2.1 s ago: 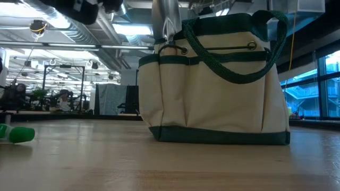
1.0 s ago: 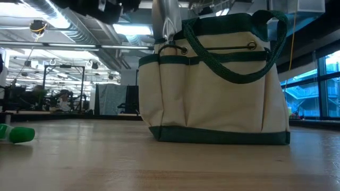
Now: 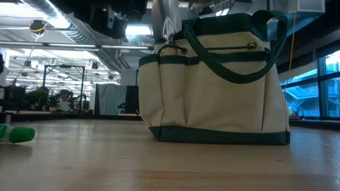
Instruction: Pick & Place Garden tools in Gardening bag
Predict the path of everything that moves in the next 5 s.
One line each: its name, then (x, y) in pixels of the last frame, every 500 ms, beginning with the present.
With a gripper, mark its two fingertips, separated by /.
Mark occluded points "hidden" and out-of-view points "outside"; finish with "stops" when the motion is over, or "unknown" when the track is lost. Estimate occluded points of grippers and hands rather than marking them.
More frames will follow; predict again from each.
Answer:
robot's left gripper: outside outside (147, 1)/outside outside outside outside outside outside outside outside outside

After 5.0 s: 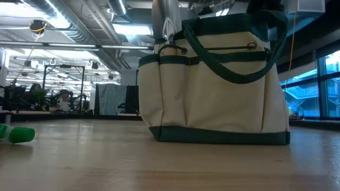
beige and green gardening bag: (215, 84) (215, 84) (215, 84) (215, 84) (215, 84) (215, 85) (216, 86) (222, 86) (234, 83) (236, 82) (237, 82)
narrow wooden-handled trowel: hidden hidden hidden (206, 7) (203, 9) (204, 11) (212, 14) (218, 16) (209, 12) (205, 10) (203, 8)
wide metal trowel: (169, 42) (169, 42) (169, 42) (169, 42) (169, 42) (169, 42) (172, 42) (179, 43) (191, 45) (190, 43) (184, 40)
robot's right gripper: outside outside outside outside/(236, 11) outside/(228, 16) (238, 20)/(232, 29) (235, 30)/(235, 31) (237, 30)/(237, 30) (227, 9)/(227, 9) (232, 16)/(232, 16) (232, 15)/(232, 15)

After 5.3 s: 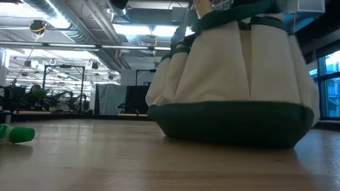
beige and green gardening bag: (237, 81) (246, 81) (254, 82) (252, 81) (252, 83) (252, 85) (250, 85) stops
narrow wooden-handled trowel: (202, 6) (224, 10) hidden hidden hidden hidden (243, 15) (241, 17) (237, 21) (236, 23) (235, 23)
wide metal trowel: (181, 38) (186, 36) (193, 36) (189, 33) (191, 35) (192, 37) (192, 32) (191, 29) stops
robot's left gripper: outside outside outside outside outside (244, 4)/(245, 3) outside outside outside outside outside
robot's right gripper: (232, 14)/(232, 14) (254, 4)/(254, 4) (253, 5)/(253, 5) (257, 22)/(257, 23) (255, 11)/(255, 11) outside/(261, 4) outside/(256, 14) outside/(260, 19) outside/(251, 2) outside outside

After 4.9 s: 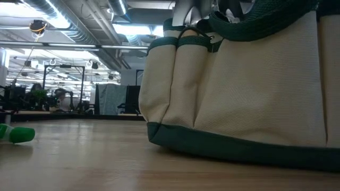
robot's left gripper: outside outside outside outside outside outside (76, 24)/(87, 4) outside outside outside outside

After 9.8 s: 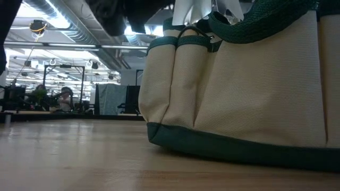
beige and green gardening bag: (250, 84) (250, 84) (250, 84) (248, 84) (257, 84) (260, 84) (269, 85) stops
narrow wooden-handled trowel: (235, 23) (235, 23) (235, 23) (231, 17) (239, 18) (241, 17) (232, 16) (239, 27) (240, 24) (241, 20) (241, 20)
wide metal trowel: (191, 28) (191, 28) (191, 28) (183, 25) (192, 26) (194, 25) (209, 35) (216, 40) (218, 39) stops
green-capped bottle: hidden (214, 5) (214, 5) hidden hidden hidden hidden (268, 5) (268, 6) (265, 5) (264, 5)
robot's right gripper: outside outside outside outside outside outside (289, 3)/(288, 9) outside/(295, 5) (291, 11)/(287, 15) (292, 8)/(287, 13) (288, 9)/(284, 13)

